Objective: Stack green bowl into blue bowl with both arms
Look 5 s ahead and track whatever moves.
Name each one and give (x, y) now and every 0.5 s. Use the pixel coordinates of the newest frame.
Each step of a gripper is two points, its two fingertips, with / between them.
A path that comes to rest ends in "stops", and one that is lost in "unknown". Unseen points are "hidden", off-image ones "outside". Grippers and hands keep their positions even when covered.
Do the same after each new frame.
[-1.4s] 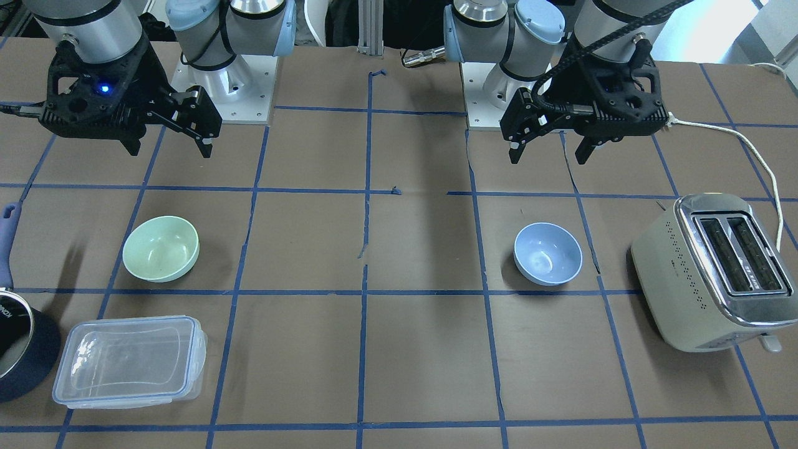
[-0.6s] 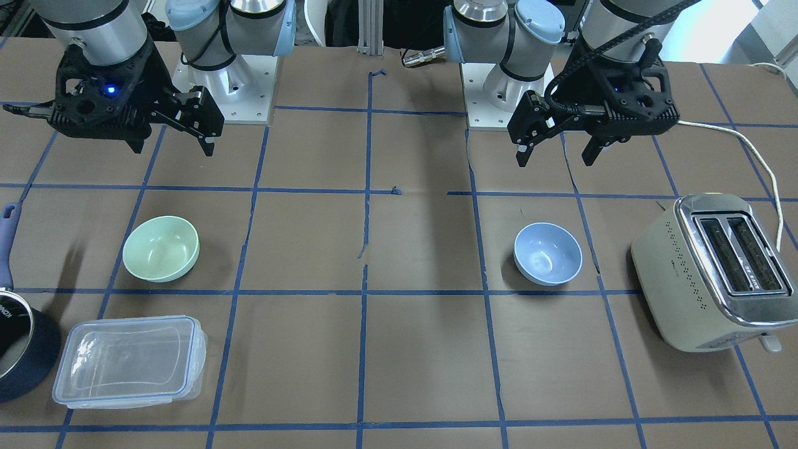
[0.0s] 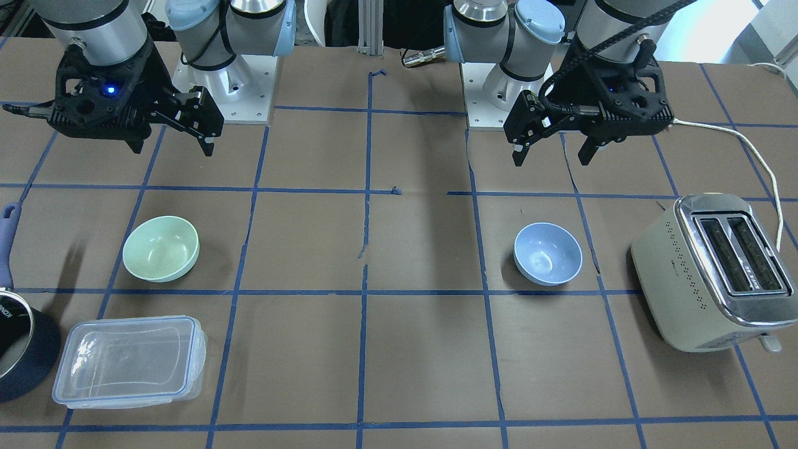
blue bowl: (547, 253) (547, 253) (547, 253) (547, 253) (547, 253) (538, 254) (528, 254) (511, 254) (450, 252) (398, 250) (374, 247)
robot's left gripper: (581, 157)/(521, 161) (581, 158)/(521, 161) (581, 158)/(520, 161) (604, 170)/(547, 172) (602, 223)/(557, 227) (586, 233)/(547, 238) (569, 247)/(555, 248) (545, 250)/(543, 250) (485, 244)/(483, 244) (425, 236)/(423, 237) (401, 232)/(399, 233)
robot's right gripper: (208, 151)/(144, 148) (208, 151)/(144, 149) (208, 151)/(144, 149) (208, 152)/(144, 149) (183, 164)/(120, 158) (113, 183)/(54, 174) (107, 221)/(54, 215) (136, 251)/(88, 246) (145, 257)/(100, 253) (146, 258)/(102, 256) (150, 261)/(115, 260)

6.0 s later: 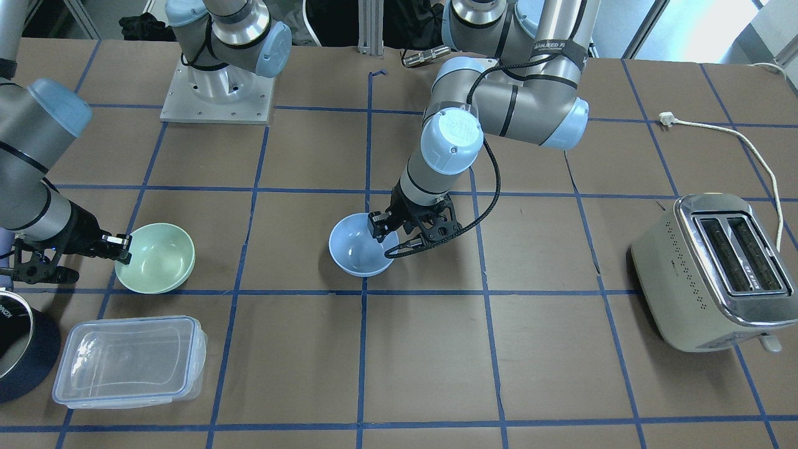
green bowl: (155, 258) (203, 256) (251, 255) (297, 252) (336, 240) (359, 233) (362, 234) (363, 241) stops
robot's left gripper: (407, 227)/(383, 235) (504, 214)/(462, 220) (599, 162)/(546, 165) (585, 170)/(528, 170) (588, 179)/(524, 174) stops
robot's right gripper: (129, 259)/(127, 259) (116, 255)/(114, 255) (177, 260)/(175, 260) (272, 249)/(269, 249) (320, 234)/(318, 234) (327, 232)/(325, 232) (330, 232)/(328, 232) (340, 237)/(317, 236) (323, 246)/(275, 243) (253, 225)/(197, 217) (216, 173)/(154, 162)

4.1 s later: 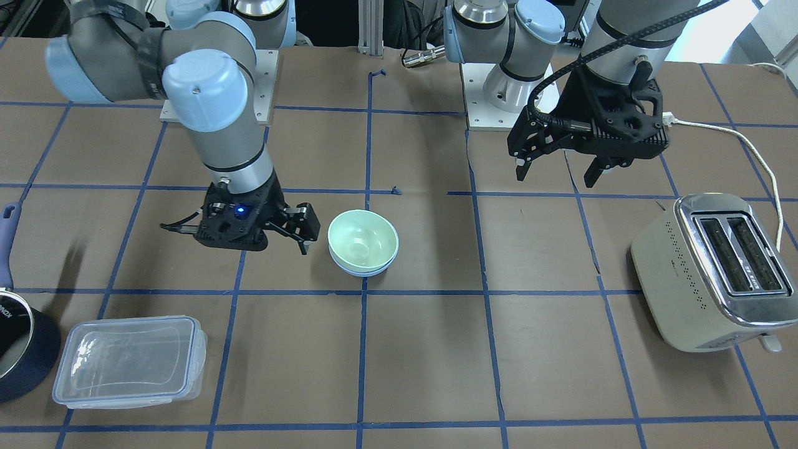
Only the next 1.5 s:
robot's right gripper: (304, 247)/(254, 243) (236, 209)/(177, 200) (221, 166)/(159, 157) (229, 160)/(166, 156)

